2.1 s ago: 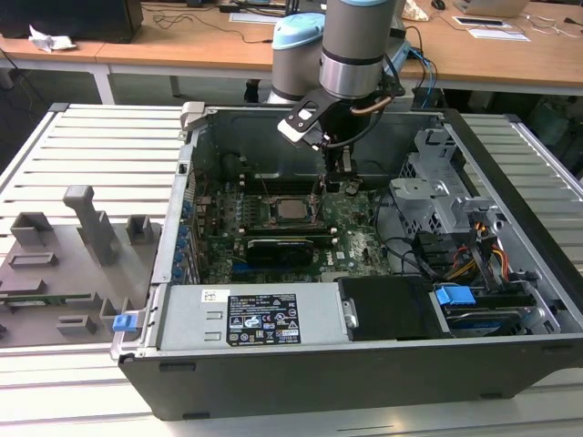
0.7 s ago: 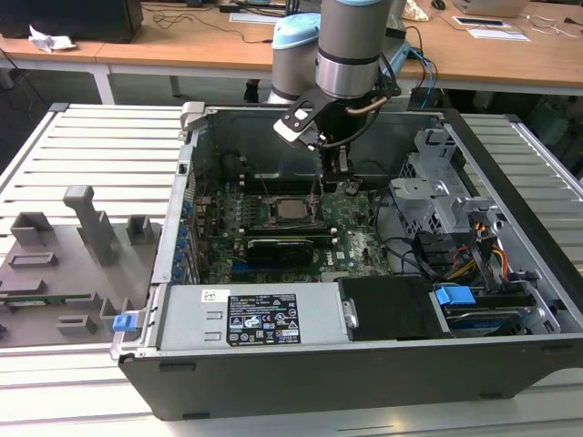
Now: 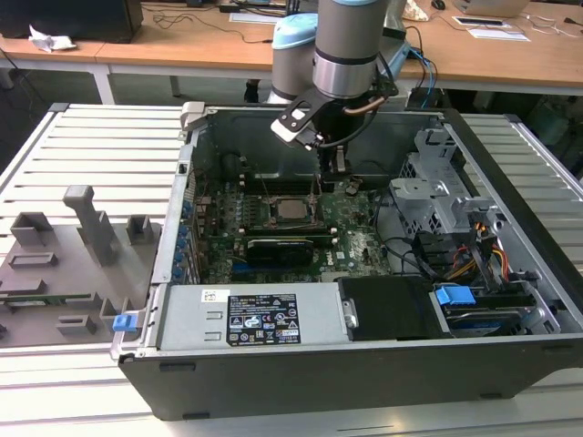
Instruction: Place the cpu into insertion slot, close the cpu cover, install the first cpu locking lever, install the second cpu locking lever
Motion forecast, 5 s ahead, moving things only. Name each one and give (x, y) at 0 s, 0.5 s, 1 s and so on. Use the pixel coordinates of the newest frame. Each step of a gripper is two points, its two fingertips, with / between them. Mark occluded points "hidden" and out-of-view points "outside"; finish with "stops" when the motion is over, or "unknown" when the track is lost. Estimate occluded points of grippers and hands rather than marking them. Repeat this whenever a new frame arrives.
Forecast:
metal cpu cover: (313, 198) (312, 198) (299, 206) (293, 209) stops
gripper: (327, 192)/(327, 191) (325, 192)/(325, 191) (323, 192)/(323, 191) (322, 192)/(322, 191) (312, 193)/(312, 192) (304, 193)/(304, 193) (299, 193)/(299, 193) (296, 194)/(296, 194) (294, 186)/(294, 186) stops

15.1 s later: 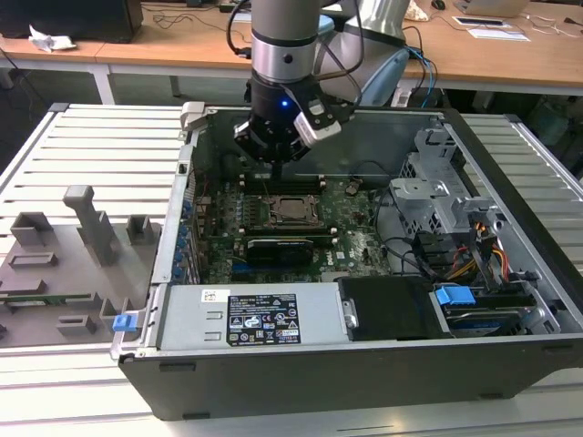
metal cpu locking lever: (264, 185) (264, 185) (264, 185) (264, 185) (264, 185) (264, 185) (264, 185) (269, 184) (277, 186) (287, 189) (287, 189)
gripper: (276, 180)/(276, 180) (272, 181)/(272, 181) (269, 181)/(268, 181) (265, 181)/(265, 181) (255, 182)/(255, 182) (251, 178)/(250, 178) (252, 174)/(252, 174) (261, 174)/(260, 174) (275, 175)/(275, 175) (289, 176)/(289, 176) (290, 175)/(289, 175)

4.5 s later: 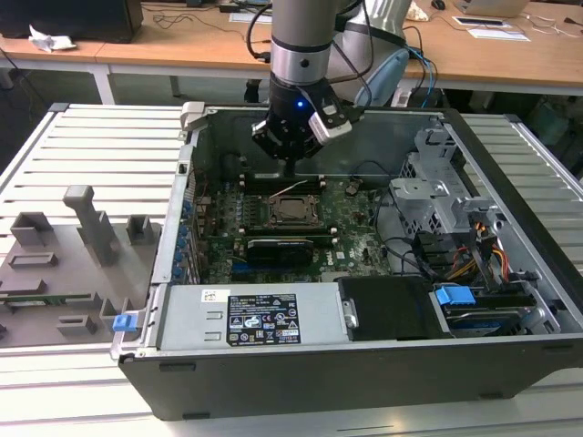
gripper: (289, 176)/(289, 176) (290, 175)/(289, 175) (290, 176)/(289, 176) (290, 178)/(290, 178) (292, 180)/(291, 180) (292, 183)/(292, 183) (293, 183)/(292, 183) (294, 183)/(294, 183) (298, 184)/(297, 185) (299, 188)/(299, 188) (300, 190)/(299, 190)

